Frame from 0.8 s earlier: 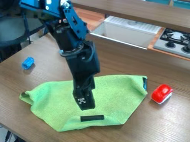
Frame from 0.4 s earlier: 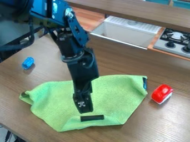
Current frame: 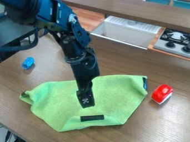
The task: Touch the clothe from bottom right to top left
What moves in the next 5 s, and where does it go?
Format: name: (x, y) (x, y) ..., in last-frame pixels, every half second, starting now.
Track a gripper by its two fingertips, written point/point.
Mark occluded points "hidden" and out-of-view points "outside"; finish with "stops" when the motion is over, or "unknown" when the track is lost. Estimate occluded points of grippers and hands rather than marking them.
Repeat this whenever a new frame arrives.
green cloth: (87, 101) (87, 101) (87, 101) (87, 97) (87, 90) (93, 85) (98, 81) (103, 76) (102, 90) (100, 100) (99, 102)
red and white toy: (162, 94) (162, 94) (162, 94) (162, 94) (162, 94) (162, 94) (162, 94) (162, 94) (164, 96) (166, 98) (167, 99)
black robot gripper: (88, 106)/(83, 95) (91, 108)/(86, 94) (94, 110)/(89, 94) (96, 105)/(91, 90) (98, 96)/(92, 83) (104, 91)/(97, 79) (109, 86)/(102, 75) (115, 81)/(107, 71) (112, 97)/(106, 83) (109, 108)/(103, 92) (108, 110)/(102, 94)

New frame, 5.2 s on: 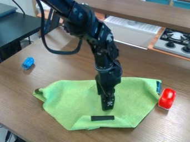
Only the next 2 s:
green cloth: (99, 102) (95, 87) (93, 79) (92, 81) (91, 85)
black robot gripper: (108, 109)/(102, 94) (106, 89)/(99, 77) (108, 72)/(100, 62) (109, 78)/(101, 67) (105, 93)/(98, 80)

